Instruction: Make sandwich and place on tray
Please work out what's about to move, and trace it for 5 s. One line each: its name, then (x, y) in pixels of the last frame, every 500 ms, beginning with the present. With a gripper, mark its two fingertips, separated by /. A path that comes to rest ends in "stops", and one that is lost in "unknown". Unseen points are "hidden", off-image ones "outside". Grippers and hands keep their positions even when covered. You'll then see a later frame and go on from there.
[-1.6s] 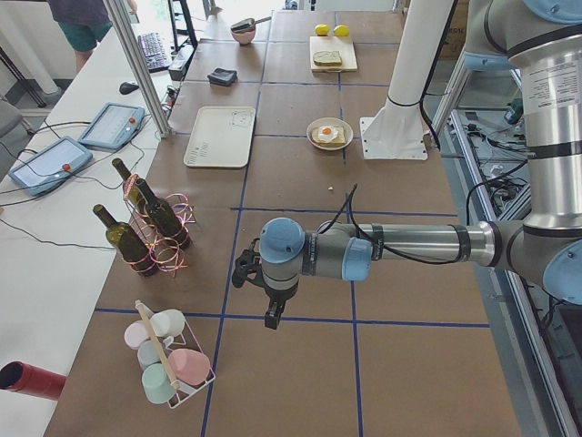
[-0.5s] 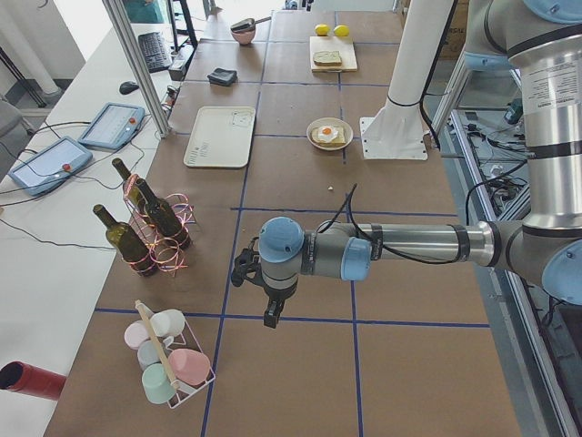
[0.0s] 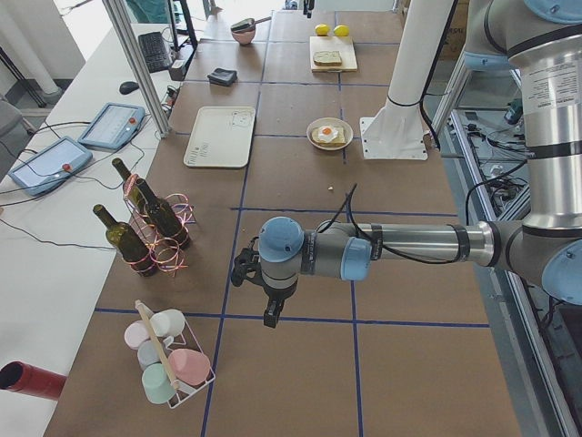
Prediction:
plain bread slice: (327, 58) (327, 58) (327, 58) (328, 59) (328, 59) (329, 59) (329, 62) (322, 76) (316, 89) (313, 102) (321, 114)
robot's right gripper: (311, 25)/(308, 21) (315, 42)/(314, 37) (319, 54)/(318, 50) (321, 58)/(320, 55) (322, 59)/(321, 57) (322, 58)/(322, 58) (325, 52)/(324, 52) (315, 51)/(314, 51) (300, 69)/(300, 69) (308, 104)/(308, 104) (318, 116)/(318, 116)

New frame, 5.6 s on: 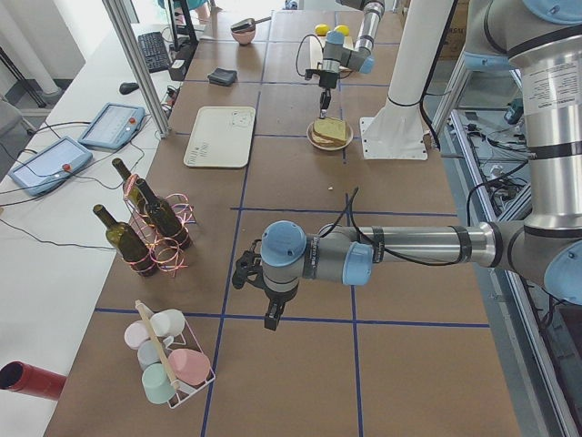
robot's left gripper: (274, 322)/(285, 291) (274, 322)/(285, 291) (273, 322)/(285, 291) (268, 314)/(281, 284) (250, 295)/(268, 269) (217, 255)/(241, 235) (231, 210)/(253, 192) (270, 180)/(285, 161) (299, 167)/(305, 146) (322, 153)/(321, 137) (326, 150)/(325, 146)
robot's right gripper: (324, 121)/(323, 121) (323, 122)/(323, 122) (314, 118)/(313, 117) (291, 99)/(291, 93) (288, 71)/(286, 61) (298, 36)/(293, 27) (315, 15)/(312, 8) stops

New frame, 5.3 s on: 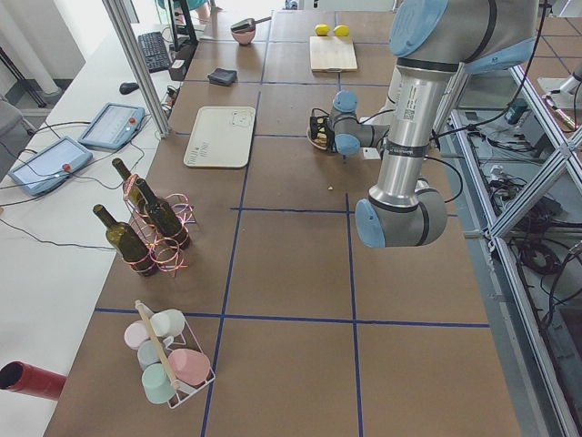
plain bread slice: (329, 129) (329, 129) (329, 129) (311, 125) (278, 119) (244, 112) (223, 118) (213, 124) stops
round cream plate: (329, 134) (330, 133) (330, 133) (312, 130) (279, 123) (245, 117) (224, 123) (214, 129) stops
bread slice with fried egg: (328, 135) (329, 134) (329, 134) (311, 130) (278, 124) (244, 118) (223, 124) (213, 130) stops
robot's left gripper: (328, 152)/(328, 147) (332, 152)/(332, 148) (332, 152)/(332, 150) (332, 145)/(332, 145) (307, 136)/(307, 136) (254, 133)/(254, 132) (219, 134)/(219, 133) (214, 140)/(214, 140) (214, 141)/(216, 130) (213, 140)/(219, 122) (233, 152)/(244, 136)

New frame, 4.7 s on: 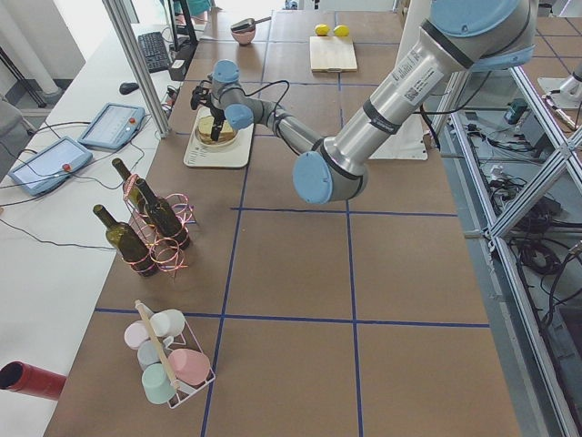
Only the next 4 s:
robot's left gripper: (219, 142)/(226, 125) (232, 163)/(246, 147) (231, 241)/(246, 218) (255, 301)/(268, 272) (267, 317)/(278, 286) (273, 321)/(283, 290) stops

